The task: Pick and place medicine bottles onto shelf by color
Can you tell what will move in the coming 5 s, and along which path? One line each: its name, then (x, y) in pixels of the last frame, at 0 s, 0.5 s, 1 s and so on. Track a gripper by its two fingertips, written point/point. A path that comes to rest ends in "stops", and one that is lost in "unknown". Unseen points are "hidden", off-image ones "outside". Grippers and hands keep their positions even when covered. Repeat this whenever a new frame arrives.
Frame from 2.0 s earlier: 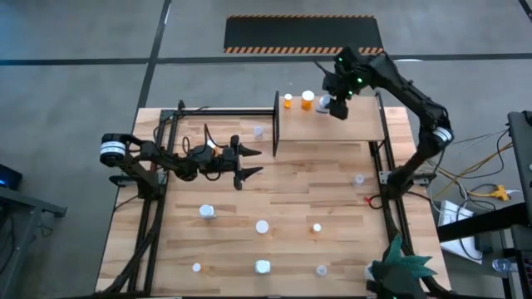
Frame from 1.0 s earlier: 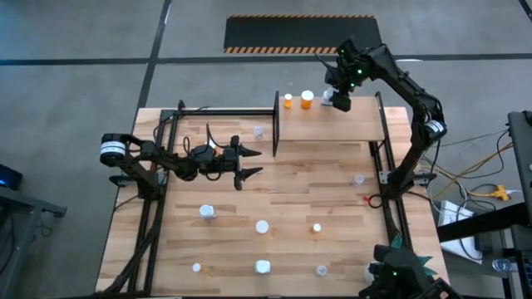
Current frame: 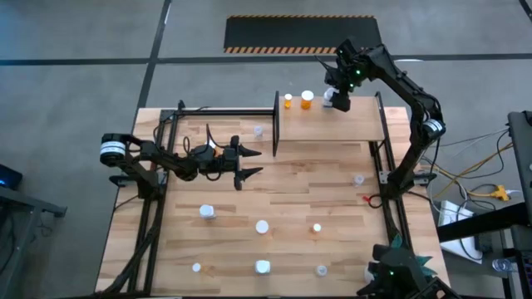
robot's left gripper: (262, 154)/(263, 167) (262, 154)/(263, 168) (261, 154)/(263, 168) (261, 154)/(263, 168) (262, 154)/(263, 167) (262, 154)/(263, 167) (261, 156)/(262, 161) (261, 157)/(262, 158) stops
robot's right gripper: (330, 100)/(331, 91) (328, 101)/(329, 93) (329, 101)/(330, 92) (329, 102)/(331, 91) (332, 97)/(334, 87) (341, 108)/(343, 102) (334, 106)/(334, 106) (334, 100)/(334, 100) (332, 104)/(333, 104) (334, 98)/(334, 98) (331, 117)/(331, 117)

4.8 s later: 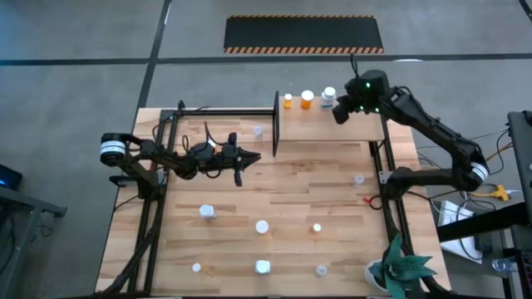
robot's right gripper: (337, 99)/(337, 99) (329, 145)/(329, 145) (351, 164)/(355, 160) (355, 176)/(370, 170) (353, 178)/(369, 174) (351, 177)/(366, 174) (347, 180)/(361, 177) (342, 180)/(354, 178) (341, 182)/(347, 180) (327, 176)/(332, 173) (330, 134)/(336, 130)

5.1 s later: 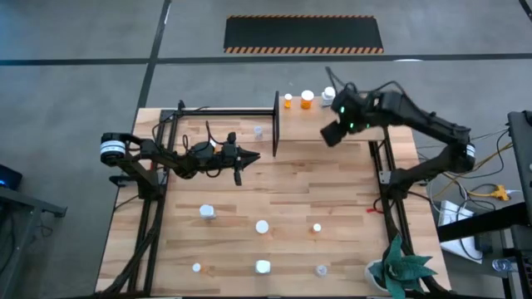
robot's left gripper: (260, 155)/(260, 156) (260, 155)/(260, 156) (260, 155)/(260, 157) (260, 156)/(260, 157) (260, 156)/(260, 157) (260, 156)/(260, 157) (260, 156)/(260, 157) (260, 156)/(260, 157) (260, 156)/(260, 157) (260, 153)/(260, 154) (253, 133)/(259, 139)
robot's right gripper: (332, 128)/(338, 124) (342, 107)/(348, 103) (346, 103)/(352, 99) (350, 101)/(356, 98) (349, 100)/(356, 97) (347, 99)/(353, 97) (345, 98)/(351, 97) (343, 97)/(354, 94) (349, 96)/(357, 92) (317, 138)/(317, 138) (312, 150)/(312, 150)

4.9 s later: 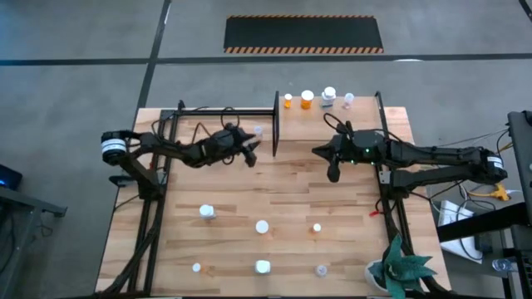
small white bottle with pink label: (258, 133) (257, 132) (255, 130) (251, 128) (263, 167) (286, 175) (293, 175) (295, 174) stops
robot's left gripper: (256, 136)/(260, 141) (252, 126)/(262, 134) (254, 125)/(260, 130) (253, 125)/(257, 129) (269, 163)/(270, 170) (293, 172)/(294, 178) (298, 174)/(298, 180) (298, 168)/(300, 178) (268, 155)/(270, 162) (257, 153)/(257, 153) (257, 153)/(257, 153)
robot's right gripper: (312, 150)/(312, 149) (311, 150)/(311, 150) (311, 150)/(311, 150) (312, 151)/(312, 151) (312, 154)/(312, 154) (311, 161)/(311, 161) (311, 161)/(311, 161) (311, 161)/(311, 161) (306, 166)/(307, 161) (296, 175)/(301, 160) (291, 177)/(297, 164)

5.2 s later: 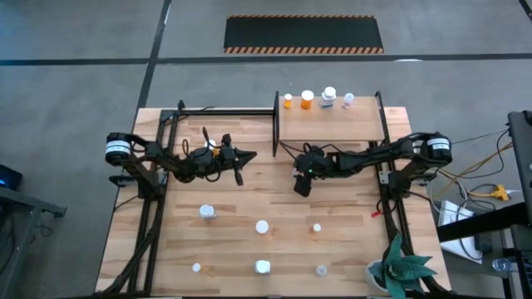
small white bottle with pink label: (297, 173) (318, 147) (336, 125) (343, 118) (350, 112) stops
robot's right gripper: (292, 175)/(296, 167) (296, 169)/(298, 163) (338, 120)/(344, 116) (346, 115)/(351, 113) (348, 111)/(355, 109) (346, 112)/(357, 108) (350, 106)/(361, 101) (334, 125)/(334, 125) (313, 160)/(314, 159) (313, 207)/(317, 194) (321, 235)/(323, 219)

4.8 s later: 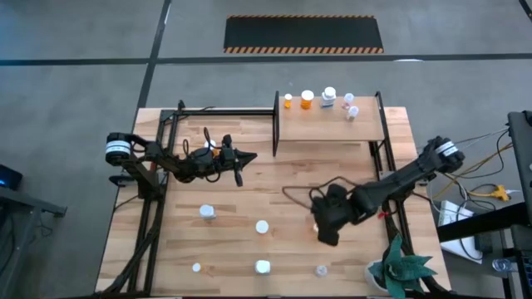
robot's right gripper: (318, 227)/(322, 210) (319, 236)/(319, 221) (317, 234)/(316, 224) (315, 232)/(315, 223) (316, 232)/(316, 226) (311, 221)/(310, 216) (295, 151)/(297, 145) (290, 118)/(292, 113) stops

